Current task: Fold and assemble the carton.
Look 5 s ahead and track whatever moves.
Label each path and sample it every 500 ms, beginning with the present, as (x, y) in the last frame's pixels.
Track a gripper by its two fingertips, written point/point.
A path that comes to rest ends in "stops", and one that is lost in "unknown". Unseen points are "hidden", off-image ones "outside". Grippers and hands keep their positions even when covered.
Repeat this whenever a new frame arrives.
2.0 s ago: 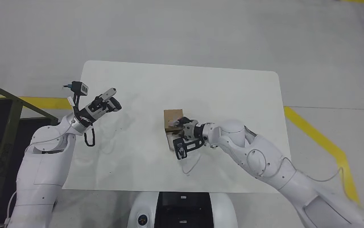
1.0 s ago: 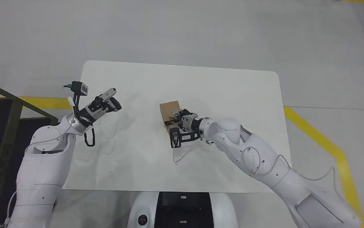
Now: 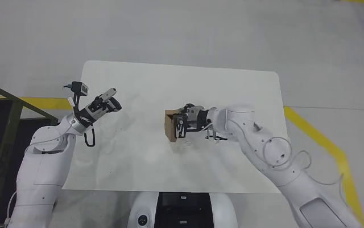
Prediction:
robot's left gripper: (121, 100)/(113, 90) (121, 100)/(113, 90) (121, 100)/(113, 90) (121, 100)/(113, 90) (121, 100)/(113, 90) (121, 100)/(113, 90) (141, 107)/(146, 100) (154, 113)/(170, 113) (160, 112)/(171, 112) (149, 106)/(165, 103) (148, 108)/(164, 106)
robot's right gripper: (173, 115)/(173, 114) (174, 120)/(174, 120) (171, 124)/(173, 109) (173, 123)/(180, 93) (178, 138)/(183, 103) (178, 139)/(184, 108) (175, 138)/(180, 107) (175, 136)/(181, 106) (173, 137)/(178, 106) (176, 134)/(183, 103) (178, 132)/(187, 103)

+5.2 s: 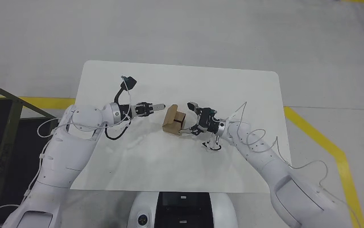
small brown cardboard carton: (173, 121) (173, 122) (173, 122) (173, 121) (174, 120) (175, 119) (176, 117) (175, 116) (175, 115) (172, 114) (169, 113)
robot's left gripper: (148, 108)/(164, 106) (149, 105)/(166, 103) (150, 105)/(168, 104) (152, 110)/(173, 112) (155, 109)/(177, 113) (164, 108)/(173, 110) (167, 107)/(172, 108) (169, 108)/(172, 108) (165, 104)/(173, 104) (145, 103)/(162, 96) (136, 100)/(152, 92)
robot's right gripper: (178, 132)/(187, 103) (178, 134)/(186, 104) (176, 136)/(184, 103) (178, 135)/(189, 105) (175, 133)/(186, 105) (174, 133)/(185, 104) (173, 132)/(184, 103) (172, 131)/(182, 102) (171, 131)/(181, 102) (170, 130)/(180, 100) (170, 124)/(179, 100)

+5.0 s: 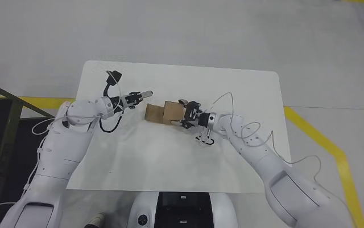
robot's left gripper: (136, 100)/(152, 92) (133, 104)/(147, 95) (130, 108)/(140, 99) (144, 107)/(148, 102) (148, 106)/(150, 103) (153, 106)/(154, 104) (157, 108)/(157, 106) (160, 109)/(161, 108) (162, 108)/(163, 108) stops
robot's right gripper: (170, 124)/(179, 100) (171, 119)/(179, 98) (174, 117)/(181, 96) (174, 122)/(181, 99) stops

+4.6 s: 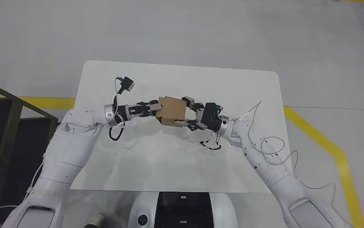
robot's left gripper: (162, 106)/(162, 105) (163, 106)/(163, 105) (165, 105)/(165, 105) (160, 104)/(160, 103) (159, 104)/(159, 103) (162, 104)/(163, 103) (165, 103)/(166, 102) (164, 101)/(165, 100) (168, 100)/(169, 99) (163, 98)/(164, 97) (165, 98)/(166, 96)

